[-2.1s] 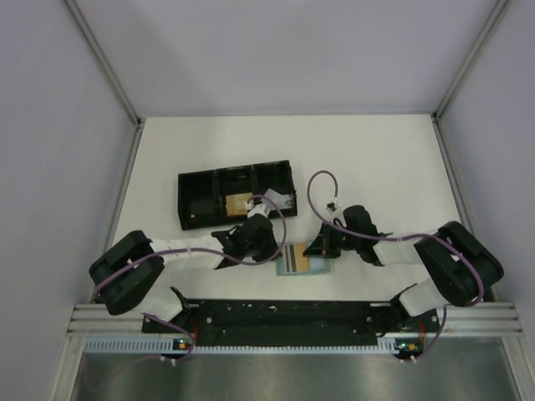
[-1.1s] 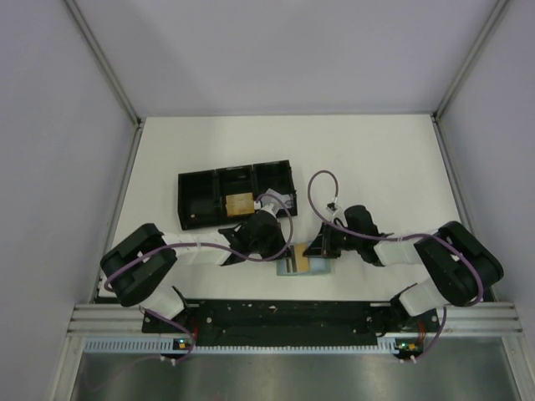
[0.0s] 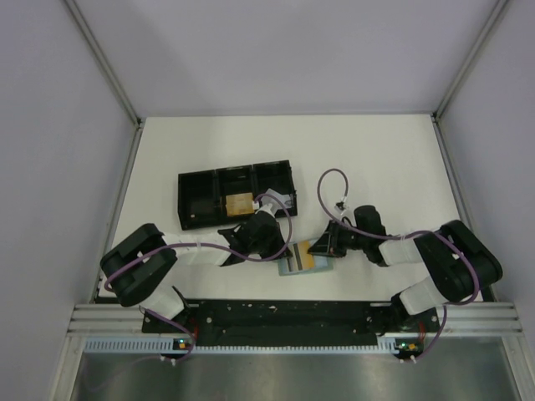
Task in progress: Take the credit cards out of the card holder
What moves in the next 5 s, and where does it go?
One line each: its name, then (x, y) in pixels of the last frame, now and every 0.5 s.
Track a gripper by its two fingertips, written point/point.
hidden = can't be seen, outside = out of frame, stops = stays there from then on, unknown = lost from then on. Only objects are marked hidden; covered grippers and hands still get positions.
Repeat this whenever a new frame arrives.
gold credit card: (307, 255) (308, 254) (313, 251) (318, 248) (320, 239) (321, 235) (322, 238) hidden (268, 213) (281, 227) (286, 231)
robot's left gripper: (291, 254)/(291, 254) (291, 254)/(291, 254) (290, 254)/(290, 254) (279, 242)/(288, 242) (296, 234)/(316, 254) (320, 241)/(331, 257) (322, 244)/(322, 244) (290, 225)/(290, 225) (248, 206)/(248, 206) (268, 221)/(268, 221) (285, 228)/(285, 228)
robot's right gripper: (308, 250)/(310, 251) (307, 252)/(307, 252) (316, 247)/(316, 247) (322, 245)/(322, 245) (325, 238)/(325, 238) (325, 235)/(325, 235) (326, 234)/(327, 234) (326, 204)/(339, 211) (324, 216)/(341, 215) (303, 241)/(313, 223) (288, 235)/(288, 215)

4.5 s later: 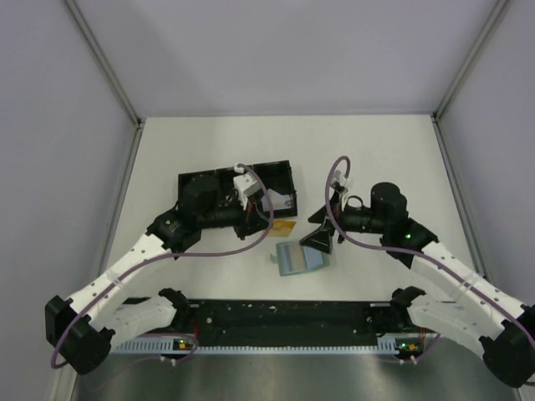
gold credit card: (282, 228) (287, 231) (293, 222) (291, 196) (297, 179) (298, 175) (298, 175) (289, 171) (258, 182) (238, 199) (237, 202)
robot's left gripper: (272, 224)/(272, 224) (286, 227)/(286, 227) (281, 206)/(287, 223) (262, 184)/(277, 200) (274, 175)/(283, 190) (285, 181)/(290, 193) (288, 185)/(290, 190) (284, 182)/(284, 182) (243, 187)/(243, 187) (234, 191)/(234, 191) (234, 195)/(234, 195)
robot's right gripper: (299, 241)/(308, 220) (287, 235)/(287, 218) (287, 221)/(287, 221) (291, 182)/(291, 182) (303, 167)/(303, 167) (303, 167)/(303, 167) (302, 168)/(302, 168) (299, 179)/(298, 169) (298, 201)/(312, 186) (301, 218)/(320, 201) (304, 221)/(323, 204)

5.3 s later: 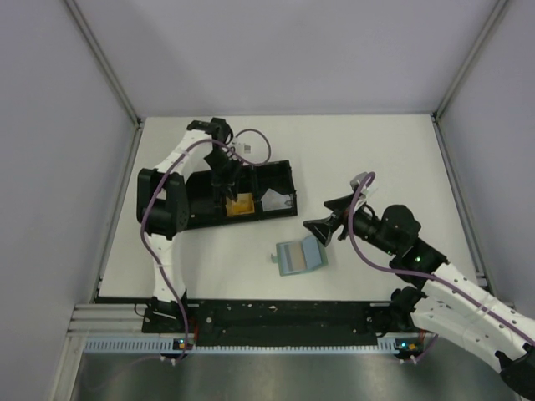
light blue card holder: (302, 254) (302, 254) (302, 254) (302, 254) (301, 254) (300, 254) (298, 254) (294, 254) (290, 255) stops
gold credit card: (294, 256) (294, 256) (294, 256) hidden hidden hidden hidden hidden (283, 256) stops
robot's left gripper: (235, 200)/(235, 200) (226, 191)/(232, 192) (218, 170)/(241, 175) (247, 224)/(266, 230) (260, 241)/(276, 244) (267, 251)/(276, 253) (269, 253)/(269, 253) (256, 255)/(256, 255) (251, 256)/(251, 256) stops
robot's right gripper: (304, 221)/(323, 204) (304, 223)/(324, 206) (298, 232)/(317, 214) (286, 263)/(302, 244) (289, 266)/(303, 251) (287, 268)/(301, 253) (285, 269)/(299, 254) (291, 257)/(293, 255) (302, 242)/(309, 238) (290, 241)/(297, 236) (282, 243)/(289, 241)

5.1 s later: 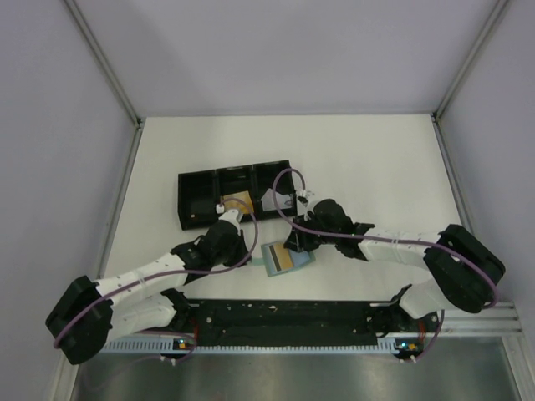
gold credit card: (281, 256) (282, 256) (283, 256) (283, 256) (285, 256) (287, 255) (289, 254) (295, 247) (305, 237) (310, 232) (311, 230)
robot's left gripper: (249, 256)/(250, 256) (259, 234)/(265, 235) (275, 251)/(275, 251) (273, 255)/(273, 255) (273, 254)/(273, 254) (273, 254)/(273, 254) (273, 254)/(273, 254) (271, 254)/(271, 254) (266, 236)/(284, 247) (294, 239)/(307, 265) (307, 237)/(312, 248)
robot's right gripper: (284, 245)/(291, 243) (287, 248)/(291, 248) (286, 250)/(289, 249) (284, 251)/(287, 250) (289, 251)/(289, 251) (292, 250)/(294, 250) (289, 251)/(290, 251) (303, 244)/(303, 244) (309, 230)/(309, 230) (314, 228)/(314, 228) (313, 227)/(313, 227)

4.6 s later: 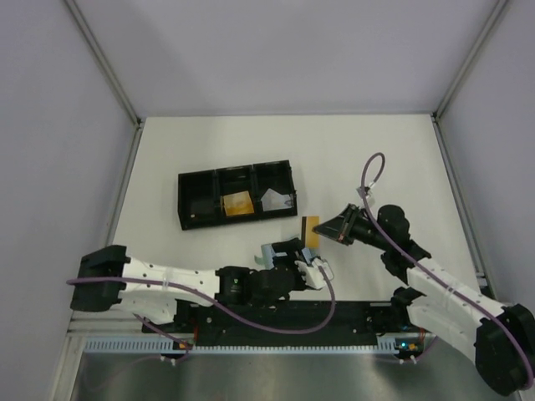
gold credit card: (310, 231) (311, 230) (306, 223) (285, 224) (291, 237) (293, 245) (290, 232) (289, 208) (288, 201) (285, 201) (250, 190)
robot's left gripper: (297, 238)/(309, 262) (309, 239)/(311, 242) (299, 231)/(299, 231) (267, 223)/(267, 223) (285, 239)/(285, 239) (285, 244)/(285, 244) (267, 216)/(281, 240) (263, 214)/(275, 230) (276, 211)/(281, 223) (276, 211)/(276, 211) (240, 196)/(240, 196)
robot's right gripper: (313, 228)/(313, 228) (314, 226)/(314, 226) (314, 216)/(320, 220) (317, 219)/(328, 214) (300, 237)/(304, 216) (291, 245)/(291, 242) (289, 229)/(289, 229) (294, 200)/(294, 200) (291, 197)/(291, 197) (291, 201)/(291, 198) (304, 216)/(310, 197)

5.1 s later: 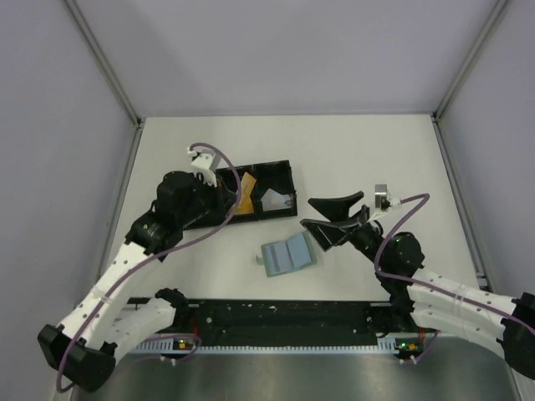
gold credit card: (245, 189) (236, 200) stops
robot's left gripper: (238, 196)/(238, 196) (229, 200)/(229, 200) (233, 193)/(233, 193) (227, 193)/(237, 195) (229, 172)/(245, 178) (259, 241)/(266, 243) (253, 254)/(260, 255) (255, 258)/(255, 258) (254, 259)/(254, 259) (251, 262)/(251, 262) (249, 263)/(249, 263)
robot's right gripper: (303, 218)/(310, 199) (298, 230)/(310, 212) (298, 234)/(310, 215) (297, 235)/(310, 217) (288, 236)/(305, 220) (282, 254)/(295, 242) (273, 263)/(287, 248) (274, 269)/(289, 253) (276, 269)/(289, 255) (286, 257)/(290, 253) (300, 239)/(311, 232)

